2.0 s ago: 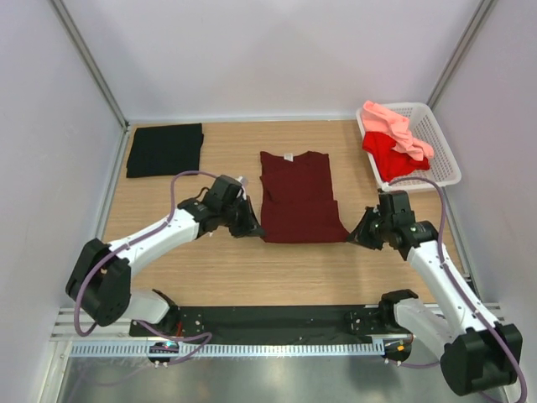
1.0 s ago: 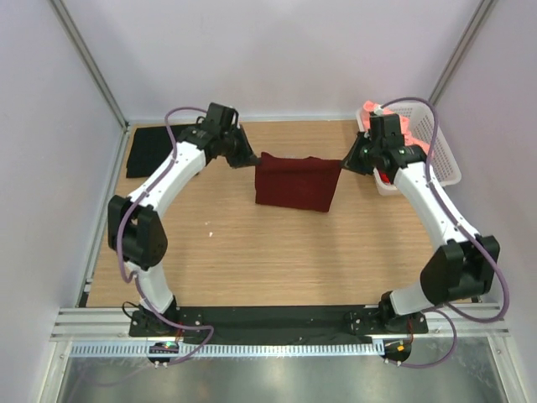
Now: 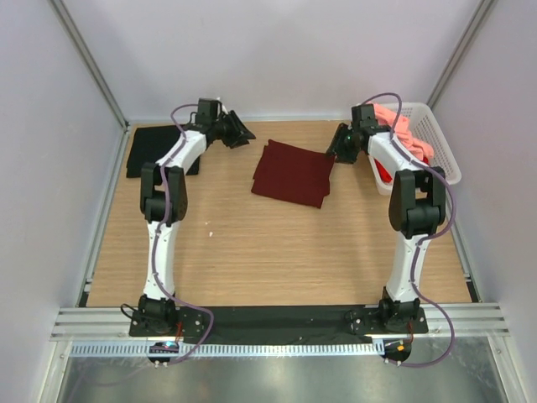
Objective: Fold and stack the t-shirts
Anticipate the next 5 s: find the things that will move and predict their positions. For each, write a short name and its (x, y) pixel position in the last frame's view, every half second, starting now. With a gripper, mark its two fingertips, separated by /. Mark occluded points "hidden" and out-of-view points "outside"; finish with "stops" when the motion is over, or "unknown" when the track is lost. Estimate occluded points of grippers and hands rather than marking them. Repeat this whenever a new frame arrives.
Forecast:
maroon t-shirt: (293, 174) (293, 174) (292, 176) (292, 179) (288, 186) stops
robot's left gripper: (250, 141)/(256, 137) (256, 164)/(262, 161) (255, 167)/(260, 165) (254, 173)/(257, 172) (246, 182)/(249, 180) (268, 157)/(271, 156) (262, 156)/(265, 154) (250, 164)/(256, 161) (244, 182)/(250, 180) (243, 189)/(249, 186) (242, 189)/(249, 186)
robot's right gripper: (325, 156)/(334, 161) (316, 178)/(332, 183) (311, 178)/(324, 182) (319, 195)/(324, 199) (320, 192)/(327, 197) (318, 199)/(321, 200) (318, 211)/(321, 213) (316, 198)/(330, 202) (313, 198)/(327, 202) (312, 200)/(327, 203) (310, 194)/(328, 197)

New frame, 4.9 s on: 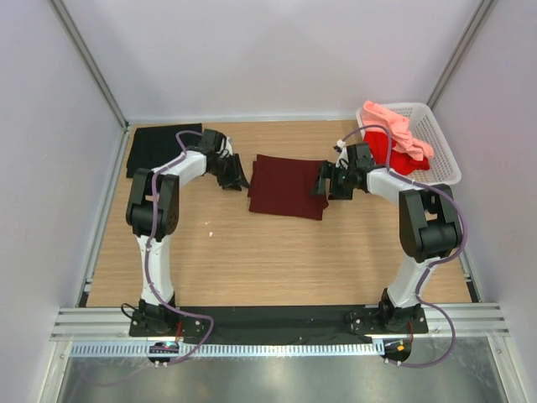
maroon t-shirt: (288, 186) (288, 186) (287, 187) (287, 187) (287, 187) (289, 189) (287, 189) (269, 184) (232, 174) (195, 153) (175, 145)
robot's left gripper: (242, 189)/(249, 186) (242, 192)/(249, 189) (243, 191)/(250, 188) (247, 169)/(258, 165) (252, 174)/(263, 169) (258, 175)/(269, 172) (265, 177)/(265, 177) (249, 169)/(250, 169) (209, 150)/(209, 150) (177, 127)/(177, 127) (143, 120)/(143, 120)
robot's right gripper: (311, 195)/(328, 198) (308, 200)/(323, 203) (314, 206)/(320, 208) (314, 206)/(320, 209) (315, 206)/(320, 209) (316, 208)/(321, 211) (316, 207)/(323, 210) (316, 195)/(336, 203) stops

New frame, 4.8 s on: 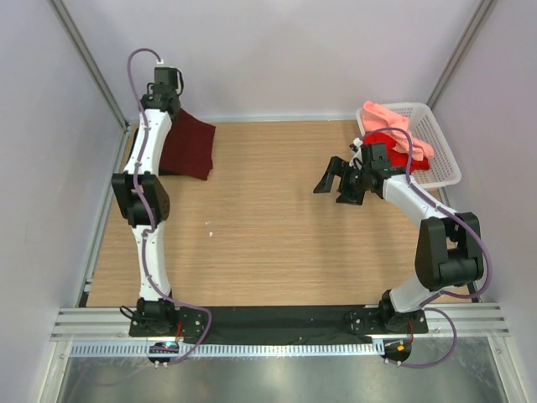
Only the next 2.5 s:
maroon t-shirt: (180, 144) (168, 147) (159, 149) stops
robot's left gripper: (159, 117)/(160, 117) (124, 137)/(138, 137) (149, 127)/(165, 126) (222, 149)/(238, 149) (224, 175)/(248, 180) (225, 185)/(247, 191)
robot's right gripper: (315, 191)/(336, 200) (315, 193)/(335, 202) (315, 193)/(336, 201) (321, 173)/(344, 180) (343, 181)/(368, 188) (348, 189)/(373, 196)

